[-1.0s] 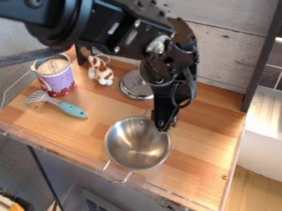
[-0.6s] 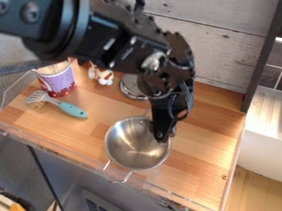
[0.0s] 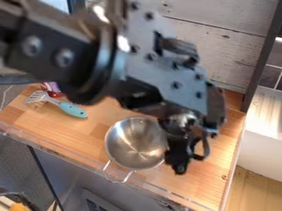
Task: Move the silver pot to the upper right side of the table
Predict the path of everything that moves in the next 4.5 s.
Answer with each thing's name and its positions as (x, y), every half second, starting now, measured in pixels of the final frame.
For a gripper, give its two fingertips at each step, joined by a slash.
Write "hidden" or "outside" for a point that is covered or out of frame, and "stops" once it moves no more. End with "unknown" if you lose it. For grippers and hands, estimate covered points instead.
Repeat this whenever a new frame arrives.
silver pot: (138, 144) (138, 144) (138, 144) (135, 138) (134, 130) (143, 108) (182, 90) (201, 91) (194, 94) (192, 96)
black robot gripper: (170, 161)/(179, 139) (171, 175)/(180, 151) (159, 174)/(171, 150) (148, 164)/(154, 153) (149, 156)/(152, 151) (153, 134)/(156, 129) (183, 114)/(186, 109) (199, 113)/(202, 109) (193, 115)/(195, 111) (186, 122)/(197, 106)

